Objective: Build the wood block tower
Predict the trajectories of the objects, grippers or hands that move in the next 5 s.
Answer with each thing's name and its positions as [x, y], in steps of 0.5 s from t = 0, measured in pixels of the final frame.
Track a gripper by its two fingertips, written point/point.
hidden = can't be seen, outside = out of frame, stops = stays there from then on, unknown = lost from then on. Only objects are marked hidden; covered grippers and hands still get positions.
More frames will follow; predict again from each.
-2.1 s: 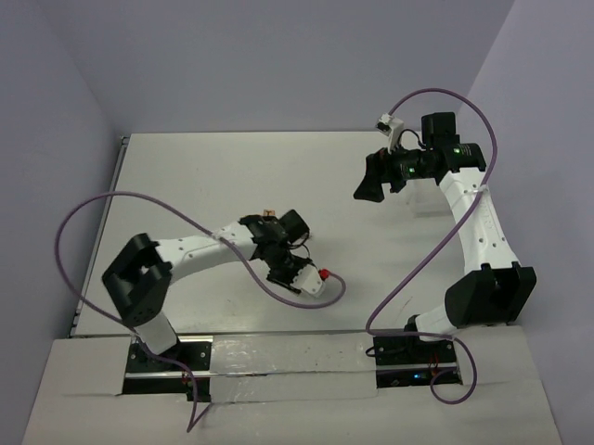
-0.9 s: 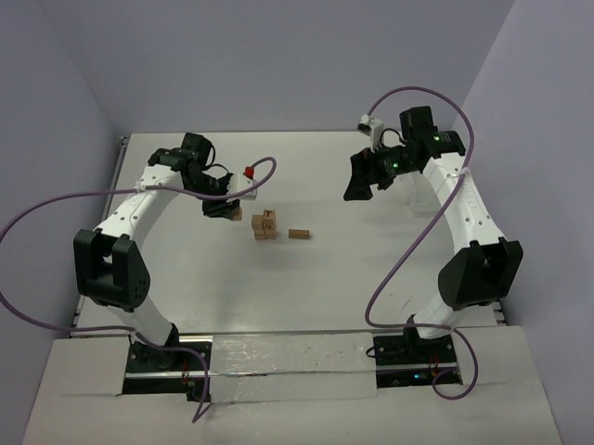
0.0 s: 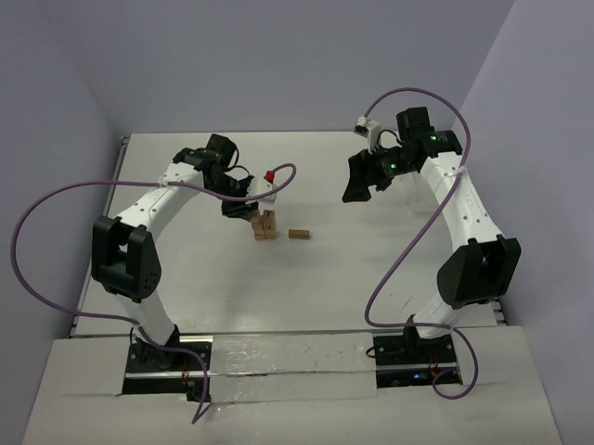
long wooden block: [299, 234] [299, 234] [299, 234] [299, 234] [299, 234] [299, 234] [299, 234] [300, 234] [308, 233] [315, 233] [315, 233]
robot's left gripper: [252, 210]/[251, 219] [255, 211]/[254, 220] [255, 210]/[254, 221] [258, 194]/[255, 222] [183, 151]/[201, 183] [177, 182]/[196, 205] [177, 179]/[196, 203] stops
robot's right gripper: [343, 199]/[359, 186] [343, 200]/[359, 186] [343, 200]/[359, 186] [341, 202]/[357, 188] [317, 223]/[330, 205] [302, 232]/[310, 219] [297, 232]/[302, 221] [298, 231]/[302, 222] [303, 229]/[307, 221] [313, 231]/[318, 220] [316, 233]/[320, 219]

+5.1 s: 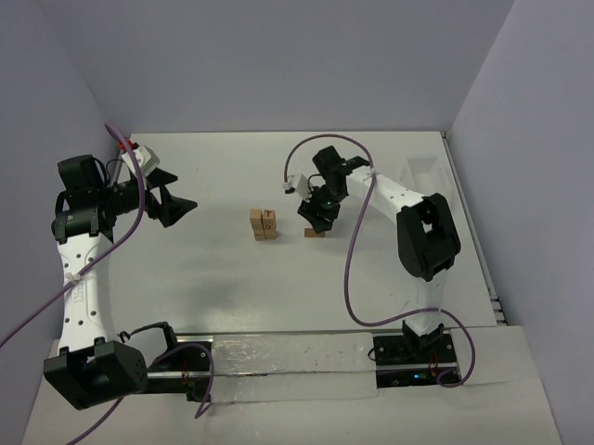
long wooden block: [315, 233] [315, 232] [317, 233] [321, 241] [310, 264] hidden hidden hidden hidden [247, 205] [256, 206]
robot's left gripper: [178, 177]/[196, 201] [178, 177]/[196, 201] [176, 177]/[196, 196] [220, 197]/[229, 227] [289, 247]/[281, 272] [298, 255]/[290, 273] [297, 260]/[291, 271] [292, 261]/[287, 271] [245, 211]/[244, 222] [242, 201]/[242, 210] [251, 201]/[249, 210]
robot's right gripper: [317, 232]/[321, 219] [320, 236]/[323, 224] [323, 236]/[324, 232] [331, 247]/[331, 244] [315, 264]/[314, 262] [309, 272]/[308, 270] [308, 272]/[308, 271] [308, 274]/[308, 268] [323, 227]/[325, 221] [323, 224]/[325, 216] [323, 224]/[326, 215]

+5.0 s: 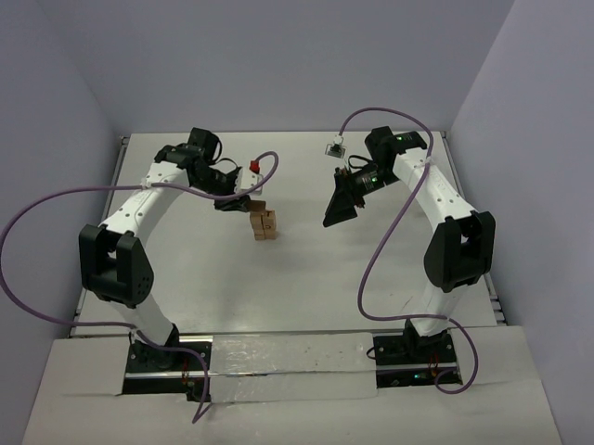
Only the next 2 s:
robot's left gripper: [250, 202]/[249, 211] [255, 203]/[254, 212] [257, 206]/[256, 214] [259, 208]/[257, 216] [261, 189]/[257, 217]

